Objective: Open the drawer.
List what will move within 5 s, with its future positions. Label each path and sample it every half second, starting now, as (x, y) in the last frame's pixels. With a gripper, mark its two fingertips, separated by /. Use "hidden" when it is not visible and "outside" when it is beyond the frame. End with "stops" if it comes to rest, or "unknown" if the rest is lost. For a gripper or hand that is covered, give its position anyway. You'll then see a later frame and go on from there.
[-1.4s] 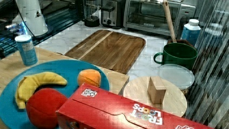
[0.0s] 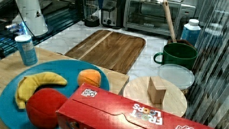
black robot gripper: outside outside (80, 31)/(97, 25) (88, 40)/(103, 33) (92, 50)/(106, 43) (88, 61)/(102, 54) (86, 66)/(99, 60) (84, 69)/(98, 63) (88, 66)/(101, 60) (91, 63)/(104, 57) (94, 61)/(107, 55)

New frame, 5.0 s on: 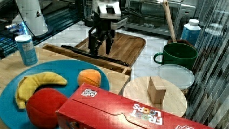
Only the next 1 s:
wooden drawer with black handle: (74, 73) (82, 66) (91, 58)
black robot gripper: (94, 61)/(107, 55) (101, 55)/(113, 50) (108, 50)/(120, 45)

